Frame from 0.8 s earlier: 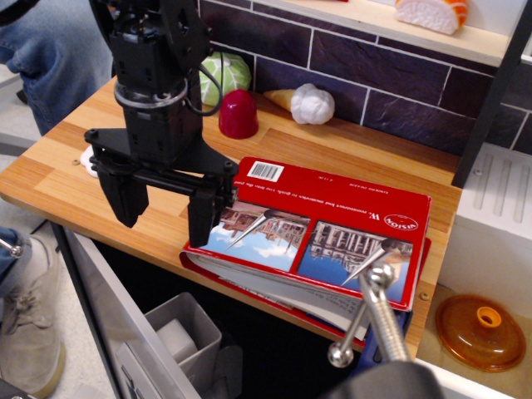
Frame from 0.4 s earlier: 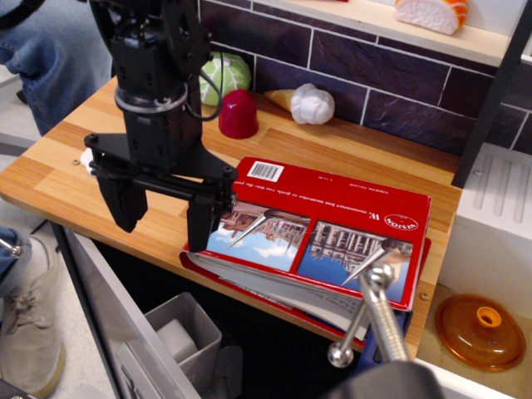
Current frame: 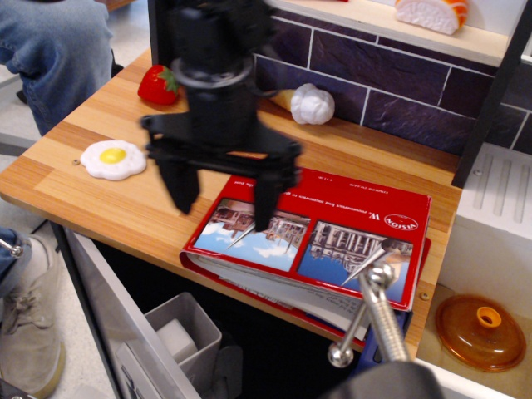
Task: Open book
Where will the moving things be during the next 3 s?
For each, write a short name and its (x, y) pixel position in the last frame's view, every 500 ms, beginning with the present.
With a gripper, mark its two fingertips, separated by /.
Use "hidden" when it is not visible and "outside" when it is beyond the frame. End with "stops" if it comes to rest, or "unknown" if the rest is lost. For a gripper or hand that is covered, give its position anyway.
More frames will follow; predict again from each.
red book: (313, 241) (313, 241) (313, 241) (313, 241) (311, 239) (308, 234) (302, 224)
black robot gripper: (185, 213)/(261, 230) (305, 225)/(379, 243) (362, 237)/(431, 255) (369, 233)/(430, 259) (362, 220)/(422, 250) (341, 186)/(404, 218) (288, 115)/(357, 150)

